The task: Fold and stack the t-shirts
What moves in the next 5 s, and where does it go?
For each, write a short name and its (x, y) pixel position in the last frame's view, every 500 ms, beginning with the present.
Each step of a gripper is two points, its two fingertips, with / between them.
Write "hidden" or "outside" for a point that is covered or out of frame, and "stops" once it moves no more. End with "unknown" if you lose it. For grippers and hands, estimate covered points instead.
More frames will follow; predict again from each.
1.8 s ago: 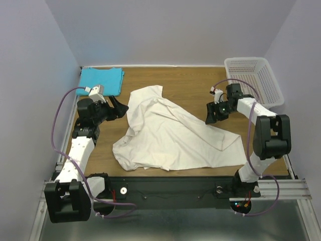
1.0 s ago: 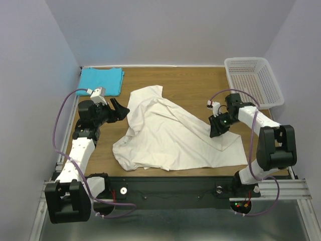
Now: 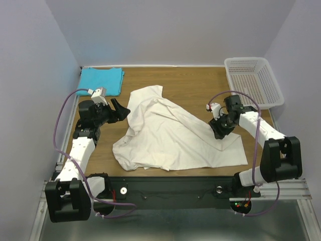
robot's left gripper: (119, 112)/(130, 110) (119, 112)/(130, 111) (120, 112)/(130, 111) (120, 112)/(130, 111) (120, 112)/(130, 111) (120, 114)/(131, 112) (125, 98)/(135, 96) (128, 92)/(137, 91) (137, 92)/(139, 92) (139, 94)/(139, 94) (138, 109)/(138, 109)
robot's right gripper: (216, 138)/(221, 133) (210, 143)/(210, 143) (208, 142)/(212, 135) (211, 143)/(216, 139) (215, 142)/(215, 142) (219, 127)/(219, 127) (224, 126)/(224, 126) (223, 127)/(223, 127) (224, 127)/(224, 127) (223, 126)/(223, 126) (224, 121)/(224, 121)

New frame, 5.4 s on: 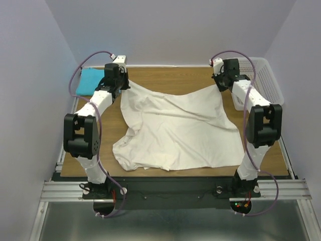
white t-shirt: (176, 131) (177, 127) (176, 123) (176, 123) (176, 119) (173, 131) stops
robot's left gripper: (128, 82)/(128, 82) (133, 80)/(133, 80) (135, 76)/(135, 76) (134, 77)/(134, 77) (129, 63)/(129, 63) (147, 127)/(147, 127) (141, 139)/(150, 140) (137, 145)/(146, 144) (139, 132)/(148, 132) (142, 133)/(148, 133) (147, 135)/(147, 135)
robot's right gripper: (221, 87)/(221, 87) (223, 79)/(223, 79) (222, 79)/(222, 79) (222, 80)/(222, 80) (235, 61)/(235, 61) (226, 129)/(226, 129) stops

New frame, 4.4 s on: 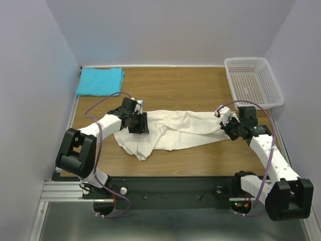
robot's left gripper: (142, 132)/(149, 132) (145, 136)/(145, 136) (152, 126)/(158, 127) (137, 146)/(148, 143) (143, 144)/(143, 144) (155, 140)/(155, 140) (161, 142)/(172, 144) (149, 146)/(159, 149) (151, 151)/(155, 152) (149, 152)/(156, 155) (151, 153)/(157, 155)

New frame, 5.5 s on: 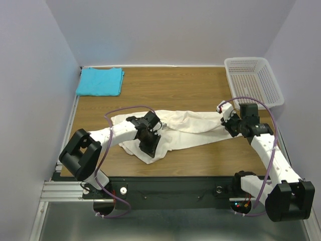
white t-shirt: (170, 132) (174, 128) (173, 110) (164, 79) (170, 110) (173, 140) (167, 144) (165, 141) (164, 132) (162, 135) (160, 138)
robot's left gripper: (153, 156)/(154, 157) (151, 132)/(151, 132) (113, 79)/(113, 79) (16, 33)/(16, 33) outside (122, 61)/(122, 61) (130, 77)/(130, 77) (118, 79)/(118, 79) (108, 69)/(108, 69) (111, 74)/(111, 74) (112, 78)/(112, 78)
robot's right gripper: (226, 128)/(226, 128) (229, 115)/(229, 115) (245, 71)/(245, 71) (316, 6)/(316, 6) outside (234, 71)/(234, 71) (212, 94)/(212, 94) (210, 78)/(210, 78) (221, 74)/(221, 74) (204, 97)/(204, 97) (186, 123)/(188, 112)

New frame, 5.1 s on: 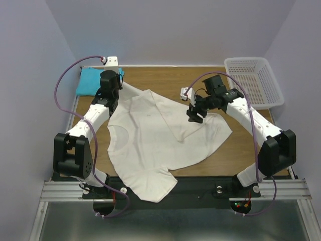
white t-shirt: (160, 139) (160, 139) (160, 139) (161, 131) (164, 112) (165, 91) (164, 78) (166, 102) (168, 126) (165, 123) (165, 122)
robot's left gripper: (113, 78)/(113, 78) (114, 81)/(114, 81) (114, 81)/(114, 81) (112, 80)/(112, 80) (100, 67)/(100, 67) (64, 44)/(64, 44) (37, 24)/(37, 24) (75, 20)/(75, 20) (124, 78)/(124, 78) (117, 69)/(117, 69) (118, 68)/(118, 68)
robot's right gripper: (188, 121)/(190, 110) (187, 141)/(182, 130) (182, 139)/(180, 135) (183, 118)/(183, 118) (212, 70)/(212, 70) (251, 21)/(251, 21) (289, 4)/(289, 4) (244, 28)/(244, 28) (214, 80)/(214, 80) (207, 73)/(207, 73) (212, 74)/(212, 74)

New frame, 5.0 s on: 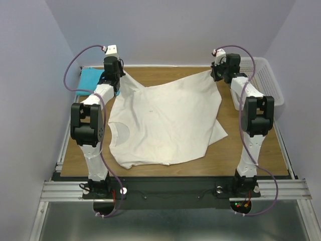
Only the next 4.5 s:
white t-shirt: (165, 122) (166, 109) (166, 76) (171, 101) (171, 126) (169, 139) (169, 136) stops
robot's left gripper: (118, 68)/(118, 68) (101, 57)/(101, 57) (27, 45)/(27, 45) (14, 27)/(14, 27) (114, 69)/(114, 69) (116, 77)/(116, 77) (115, 79)/(115, 79) (117, 83)/(117, 83) (118, 82)/(118, 82) (120, 80)/(120, 80)
robot's right gripper: (212, 74)/(212, 74) (226, 52)/(226, 52) outside outside (223, 77)/(223, 77) (208, 86)/(208, 86) (208, 79)/(208, 79) (212, 77)/(212, 77) stops

